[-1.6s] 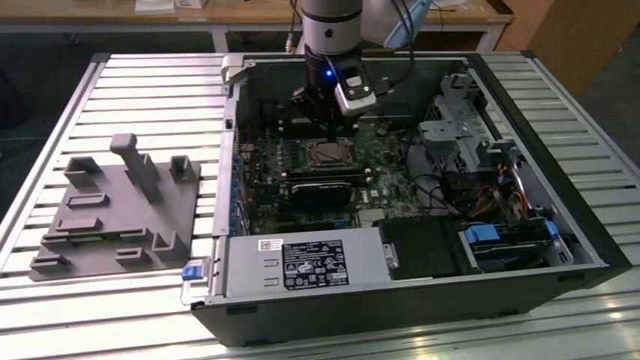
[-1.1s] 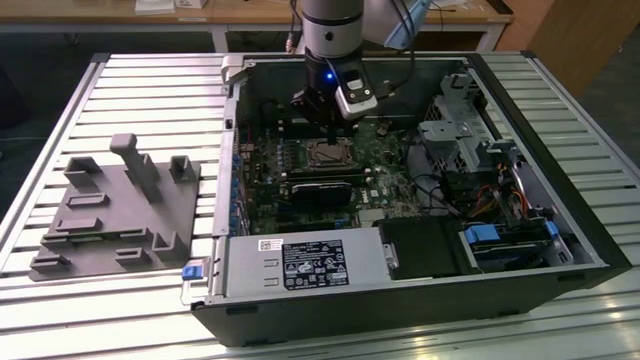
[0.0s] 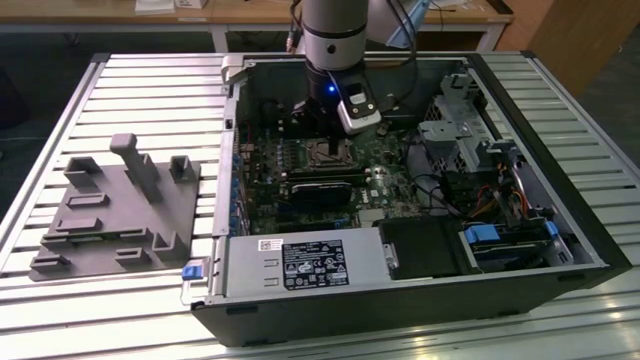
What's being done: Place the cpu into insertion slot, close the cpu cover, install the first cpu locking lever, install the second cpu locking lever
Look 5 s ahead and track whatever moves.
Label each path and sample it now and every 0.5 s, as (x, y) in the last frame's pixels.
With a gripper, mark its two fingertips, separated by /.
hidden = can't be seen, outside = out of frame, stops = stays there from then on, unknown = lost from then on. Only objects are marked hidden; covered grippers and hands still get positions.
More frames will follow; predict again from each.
metal cpu locking lever: (329, 156) (328, 156) (326, 156) (324, 157) (322, 158) (320, 159) (318, 159) (316, 161) (315, 162) hidden hidden
gripper: (334, 156)/(334, 156) (332, 158)/(332, 158) (330, 160)/(330, 160) (328, 161)/(327, 161) (325, 163)/(325, 163) (323, 165)/(323, 165) (321, 165)/(321, 165) (318, 165)/(318, 165) (317, 167)/(317, 167) stops

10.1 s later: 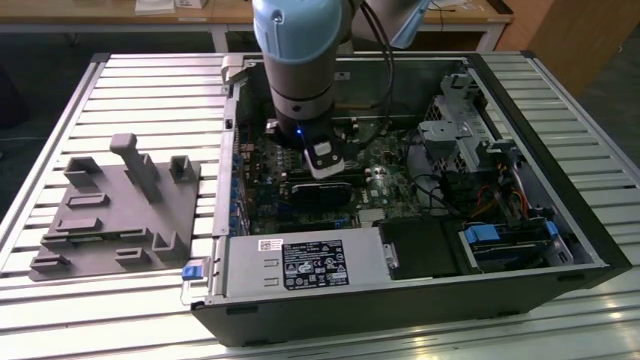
gripper: (309, 162)/(309, 162) (310, 160)/(310, 160) (312, 165)/(312, 165) (319, 166)/(318, 166) (328, 166)/(327, 166) (332, 165)/(331, 165) (331, 160)/(331, 160) (330, 156)/(330, 156) (331, 154)/(331, 154) stops

